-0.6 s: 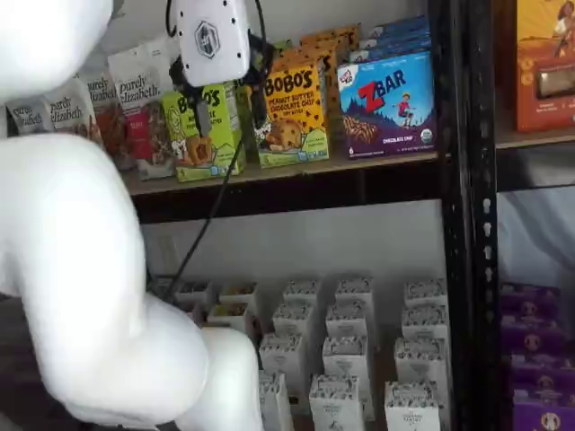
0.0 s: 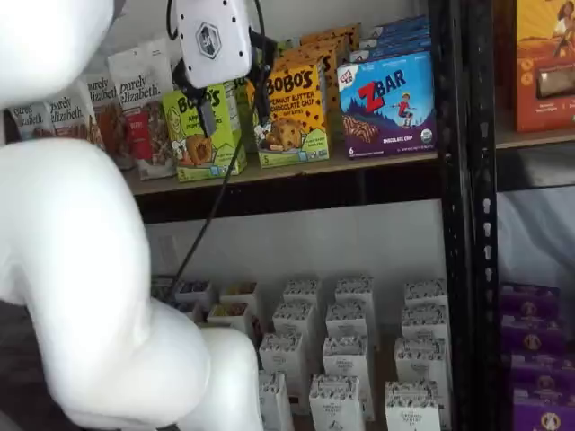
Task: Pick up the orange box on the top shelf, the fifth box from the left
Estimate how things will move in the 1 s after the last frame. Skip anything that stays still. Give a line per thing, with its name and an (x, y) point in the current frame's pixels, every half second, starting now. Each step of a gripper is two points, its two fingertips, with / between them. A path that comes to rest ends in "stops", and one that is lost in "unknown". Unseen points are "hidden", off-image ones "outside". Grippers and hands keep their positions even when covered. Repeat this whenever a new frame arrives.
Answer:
gripper: (216, 131)/(266, 120) (220, 122)/(268, 109) (221, 111)/(267, 100)

